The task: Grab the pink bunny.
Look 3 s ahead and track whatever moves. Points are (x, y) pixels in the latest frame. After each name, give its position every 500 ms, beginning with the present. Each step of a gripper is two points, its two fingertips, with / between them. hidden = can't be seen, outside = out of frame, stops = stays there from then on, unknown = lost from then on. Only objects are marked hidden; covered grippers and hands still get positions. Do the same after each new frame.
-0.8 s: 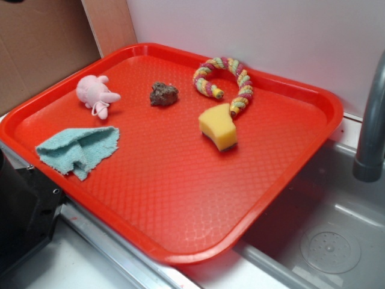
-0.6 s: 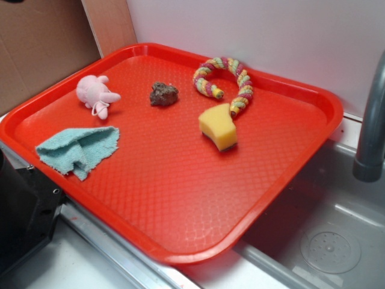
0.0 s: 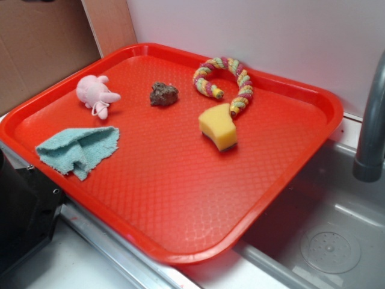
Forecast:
pink plush bunny: (96, 95) (96, 95) (96, 95) (97, 94) (97, 93) (91, 75) (81, 45)
robot's right gripper: outside (27, 22)/(76, 9) (43, 55)/(87, 36) (73, 86)/(109, 69) (91, 101)/(115, 90) (87, 84)/(112, 75) (91, 53)/(117, 52)

